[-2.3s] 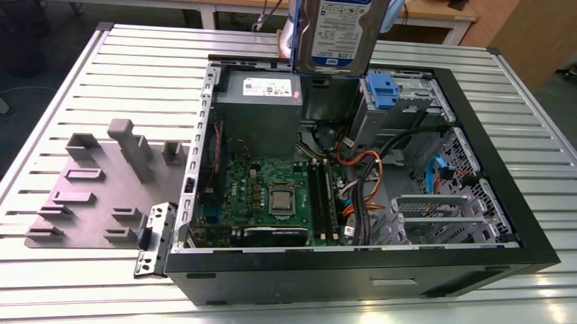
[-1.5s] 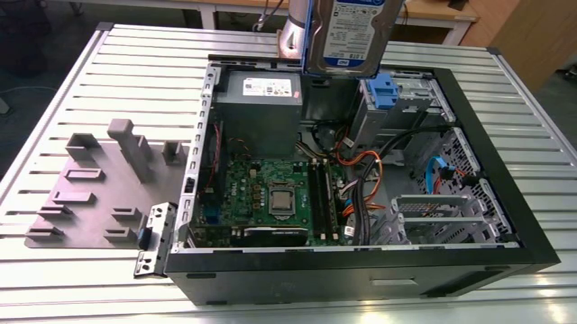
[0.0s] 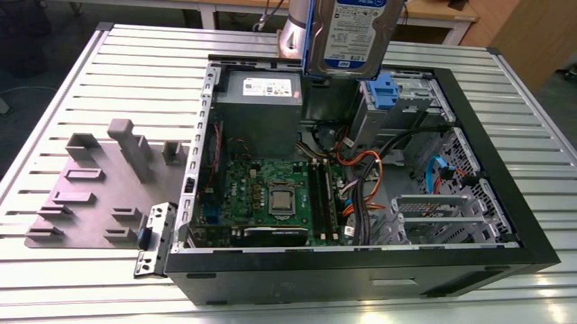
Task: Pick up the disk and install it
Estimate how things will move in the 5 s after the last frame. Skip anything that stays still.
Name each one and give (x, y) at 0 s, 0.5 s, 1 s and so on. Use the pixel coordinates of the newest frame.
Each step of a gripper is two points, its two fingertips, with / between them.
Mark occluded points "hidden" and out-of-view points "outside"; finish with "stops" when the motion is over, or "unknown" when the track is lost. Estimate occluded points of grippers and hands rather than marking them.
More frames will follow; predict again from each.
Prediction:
hard disk in blue caddy: (354, 19) (358, 27) (361, 35) (365, 43) (367, 50) (370, 61) (374, 71) (379, 84) (384, 95) (388, 104) (391, 114)
gripper: outside outside outside/(372, 2) outside/(376, 11) (376, 9)/(381, 21) (381, 19)/(385, 33) (385, 30)/(391, 45) (391, 41)/(396, 57) (395, 52)/(402, 69) (399, 60)/(406, 79) (403, 69)/(411, 89)

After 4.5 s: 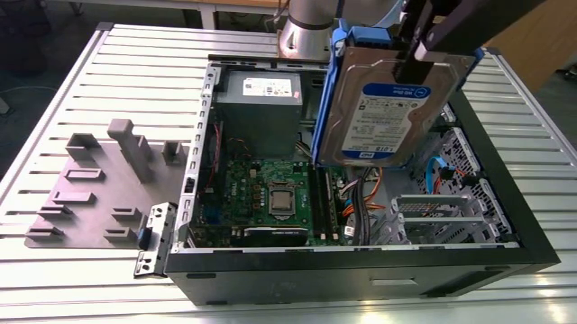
hard disk in blue caddy: (388, 104) (391, 114) (394, 121) (395, 125) (396, 126) (402, 127) (412, 128) (427, 129) (442, 130) (456, 131) (471, 132)
gripper: (399, 60)/(406, 79) (403, 69)/(411, 89) (408, 79)/(416, 100) (409, 81)/(417, 102) (409, 81)/(417, 102) (412, 82)/(420, 103) (425, 83)/(434, 104) (440, 85)/(450, 105) (456, 86)/(467, 106) (470, 87)/(482, 107) (485, 89)/(498, 109)

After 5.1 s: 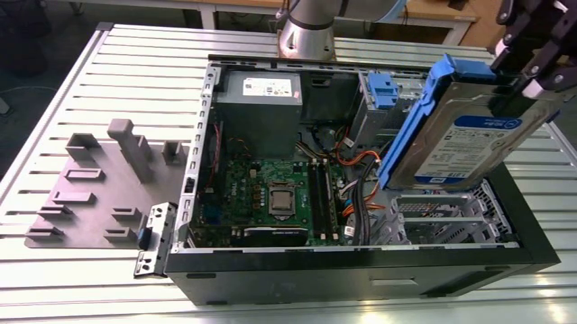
hard disk in blue caddy: (474, 132) (486, 134) (494, 136) (497, 139) (499, 142) (498, 145) (497, 147) (495, 149) (495, 151) (496, 153) (494, 157)
gripper: (488, 89)/(501, 109) (503, 91)/(516, 111) (512, 93)/(526, 114) (513, 98)/(527, 118) (515, 102)/(529, 122) (515, 103)/(529, 123) (512, 107)/(526, 127) (511, 110)/(524, 130) (510, 112)/(523, 132) (512, 114)/(525, 134) (511, 119)/(523, 138)

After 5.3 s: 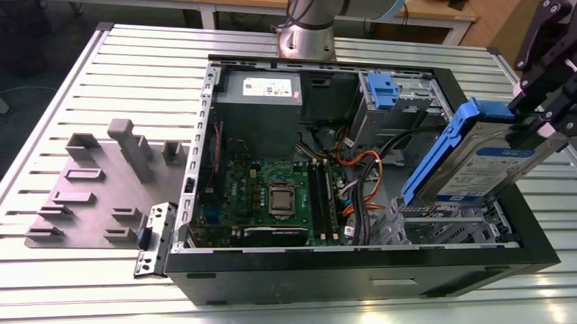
hard disk in blue caddy: (492, 159) (489, 163) (487, 164) (484, 167) (482, 171) (478, 175) (475, 178) (471, 182) (467, 186) (463, 189) (459, 192)
gripper: (508, 122)/(520, 142) (504, 127)/(515, 146) (502, 128)/(514, 148) (499, 132)/(510, 152) (494, 137)/(505, 156) (490, 141)/(501, 160) (486, 146)/(496, 165) (481, 152)/(490, 170) (476, 157)/(485, 175) (472, 161)/(480, 180) (467, 166)/(475, 184)

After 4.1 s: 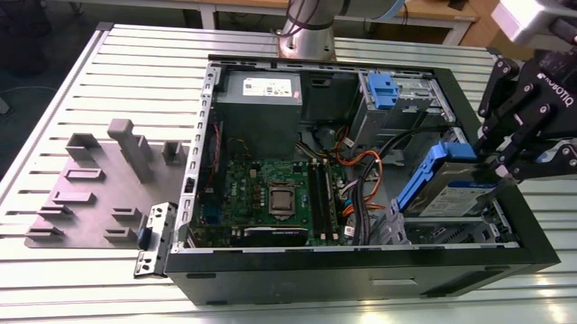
hard disk in blue caddy: (466, 186) (462, 190) (458, 193) (453, 196) (446, 203) (439, 210) (431, 217) (426, 221) stops
gripper: (475, 158)/(484, 176) (471, 162)/(479, 181) (466, 167)/(475, 185) (462, 171)/(470, 189) (459, 175)/(466, 193) (458, 176)/(466, 193) (458, 175)/(466, 194) (457, 171)/(468, 198) (457, 172)/(468, 199) (455, 174)/(466, 201) (453, 175)/(464, 202)

